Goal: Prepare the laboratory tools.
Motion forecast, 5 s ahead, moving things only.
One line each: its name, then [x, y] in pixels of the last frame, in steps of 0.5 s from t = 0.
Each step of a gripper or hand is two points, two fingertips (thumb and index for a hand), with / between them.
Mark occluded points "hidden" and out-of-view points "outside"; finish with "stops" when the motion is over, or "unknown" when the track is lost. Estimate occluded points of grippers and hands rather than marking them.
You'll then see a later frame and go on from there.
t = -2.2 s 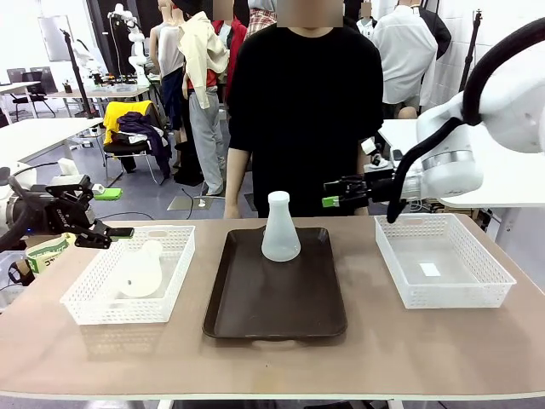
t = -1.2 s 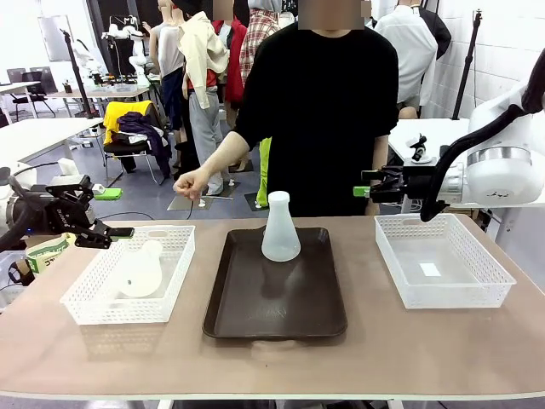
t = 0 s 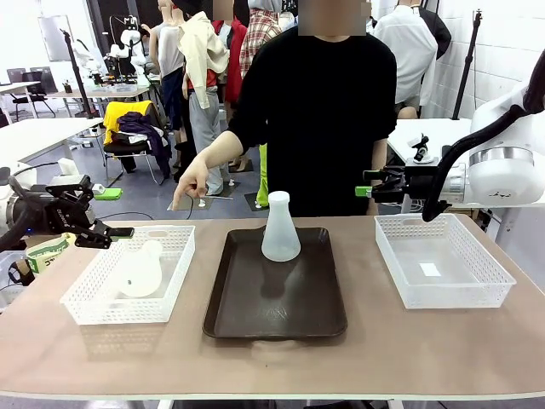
hand on the left: [197, 193]/[173, 210] [198, 194]/[177, 210] [198, 194]/[176, 209] [195, 193]/[173, 207] [194, 193]/[172, 206] [193, 190]/[171, 202] [194, 189]/[174, 202] [195, 190]/[175, 203] [198, 191]/[181, 203] [222, 200]/[206, 208] [241, 212]/[228, 220]
robot's left gripper: [121, 197]/[133, 232] [131, 183]/[129, 215] [139, 196]/[105, 216] [140, 222]/[97, 230] [142, 227]/[100, 233] [143, 224]/[102, 230] [152, 229]/[115, 231] [162, 238]/[126, 239] [168, 246]/[134, 248] [166, 252]/[133, 254] [168, 250]/[135, 254]

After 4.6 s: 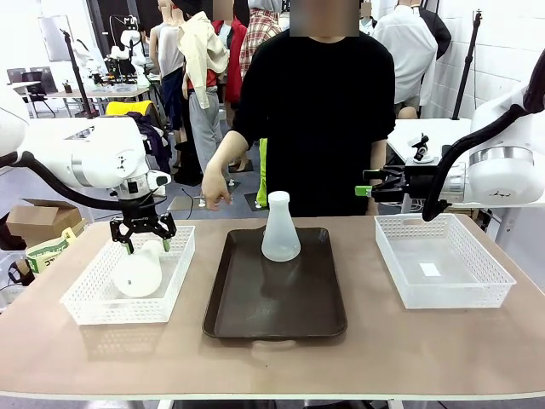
hand on the left: [228, 203]/[212, 210] [244, 214]/[232, 222] [260, 226]/[252, 235] [264, 229]/[258, 238] stops
hand on the right: [367, 224]/[372, 234] [367, 224]/[373, 234] [368, 224]/[373, 234] [369, 224]/[374, 234] [369, 224]/[374, 234] [369, 224]/[374, 234] [369, 224]/[374, 234] [369, 224]/[374, 234] [369, 224]/[374, 234] [361, 219]/[368, 227] [354, 214]/[362, 219]
robot's left gripper: [167, 251]/[133, 254] [168, 251]/[135, 254] [168, 251]/[134, 255] [163, 258]/[141, 260] [158, 259]/[140, 260] stops

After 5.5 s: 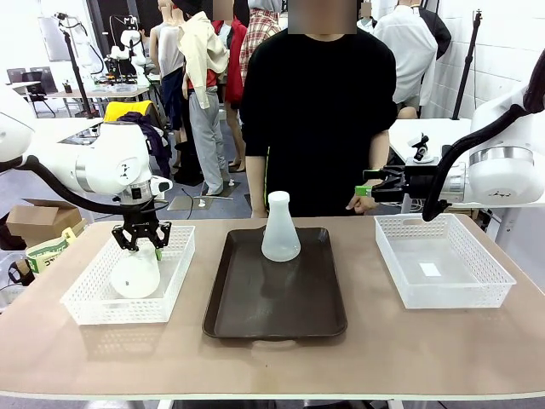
translucent plastic conical flask: [136, 271] [135, 271] [126, 265] [120, 259] [120, 258] [120, 258] [142, 238] [180, 217] [208, 220] [202, 228] [213, 232]
hand on the left: [265, 229]/[258, 239] [267, 229]/[260, 238] [269, 226]/[262, 236] [268, 226]/[261, 235] [265, 225]/[258, 234] [261, 225]/[254, 234] [258, 226]/[250, 235] stops
hand on the right: [347, 209]/[356, 211] [330, 183]/[339, 185] [316, 178]/[317, 182] [305, 206]/[302, 223] [302, 212]/[297, 234] [305, 214]/[301, 236] [307, 214]/[303, 237] [309, 214]/[304, 236] stops
robot's left gripper: [158, 260]/[140, 261] [158, 260]/[139, 261] [151, 255]/[131, 256] [151, 244]/[132, 245] [154, 242]/[134, 242] [154, 243]/[134, 243] [168, 233]/[149, 232] [211, 200]/[197, 193] [259, 184]/[253, 175] [227, 206]/[230, 197] [229, 204]/[232, 194]

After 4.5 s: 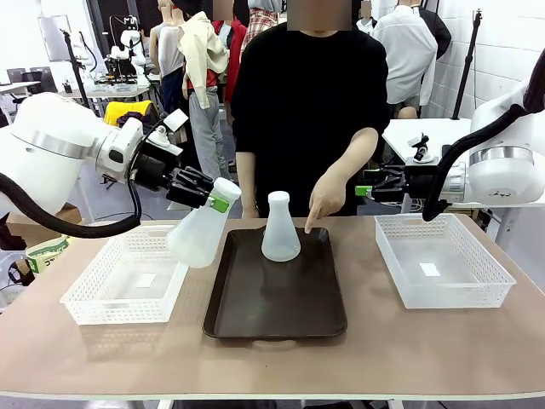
translucent plastic conical flask: [202, 228] [213, 232] [244, 236] [269, 238] [273, 248] [273, 257] [274, 262] [274, 268] stops
hand on the left: [256, 224]/[248, 234] [256, 224]/[248, 234] [256, 224]/[248, 234] [256, 225]/[248, 235] [256, 225]/[248, 236] [256, 226]/[248, 236] [256, 228]/[247, 238] [254, 229]/[247, 239] [253, 230]/[246, 240] [250, 232]/[242, 241] [245, 234]/[238, 244]
hand on the right: [312, 212]/[307, 233] [312, 213]/[307, 234] [313, 215]/[308, 236] [315, 216]/[312, 237] [318, 216]/[315, 238] [320, 212]/[317, 233] [331, 203]/[331, 216] [347, 206]/[350, 213] [355, 223]/[359, 232] [354, 226]/[358, 235] [347, 229]/[352, 239]
robot's left gripper: [227, 206]/[230, 197] [229, 204]/[232, 194] [268, 227]/[276, 213] [280, 216]/[287, 201] [282, 230]/[289, 217] [281, 242]/[287, 230] [282, 243]/[288, 231] [276, 246]/[287, 228] [276, 251]/[287, 234] stops

